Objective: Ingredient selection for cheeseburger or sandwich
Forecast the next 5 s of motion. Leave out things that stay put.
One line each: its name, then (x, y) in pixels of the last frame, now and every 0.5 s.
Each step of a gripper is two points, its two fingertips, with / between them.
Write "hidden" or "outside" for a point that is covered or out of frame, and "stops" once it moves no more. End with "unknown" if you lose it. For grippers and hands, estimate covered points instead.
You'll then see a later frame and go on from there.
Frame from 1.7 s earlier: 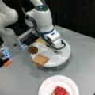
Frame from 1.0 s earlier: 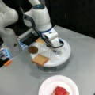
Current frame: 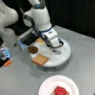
brown burger patty: (33, 50) (33, 49) (34, 49) stops
yellow cheese slice: (43, 40) (44, 40) (45, 39) stops
gripper: (54, 52)/(49, 47) (55, 53)/(49, 47) (55, 53)/(49, 47) (56, 53)/(50, 46) (59, 51)/(52, 44) (60, 50)/(53, 43) (61, 48)/(55, 40) (61, 47)/(55, 39) (59, 47)/(55, 38) (56, 44)/(57, 35) (54, 42)/(57, 33)

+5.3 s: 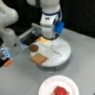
gripper: (52, 39)/(57, 30) (49, 36)/(56, 27) (45, 39)/(53, 30) (37, 43)/(46, 33) (30, 47)/(39, 36) (28, 56)/(36, 44) (27, 61)/(34, 49) (28, 63)/(33, 51) (29, 63)/(32, 52) (31, 64)/(33, 53) (35, 64)/(36, 53)

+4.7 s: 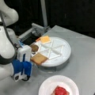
slice of bread: (39, 59) (39, 59) (39, 59) (39, 59) (39, 58) (38, 58) (38, 57) (39, 57) (40, 58) (43, 59) (48, 65)
gripper: (33, 64)/(35, 53) (35, 64)/(37, 53) (36, 64)/(37, 53) (36, 62)/(37, 55) (36, 60)/(36, 58) (35, 59)/(35, 58) (34, 59)/(34, 57) (34, 59)/(34, 57) (33, 59)/(34, 57) (39, 60)/(40, 58) (45, 65)/(45, 63)

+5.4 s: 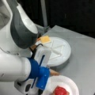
slice of bread: (51, 72) (55, 81) (61, 87) (62, 88) (62, 88) (61, 88) (60, 90) (59, 91) stops
gripper: (47, 72)/(48, 70) (52, 81)/(53, 79) (58, 87)/(59, 85) (59, 88)/(60, 86) (59, 89)/(60, 86) (58, 89)/(59, 86) (57, 90)/(58, 88) (56, 91)/(57, 89) stops

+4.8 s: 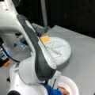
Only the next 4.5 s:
slice of bread: (59, 91) (61, 90) (62, 91) (62, 91) (64, 89) (65, 84) (66, 82) stops
gripper: (56, 92)/(57, 89) (58, 91)/(59, 88) (60, 91)/(60, 89) (60, 92)/(60, 90) (59, 93)/(61, 89) outside/(62, 85) outside/(59, 85) outside/(56, 79) (47, 82)/(54, 66) (45, 65)/(53, 51)

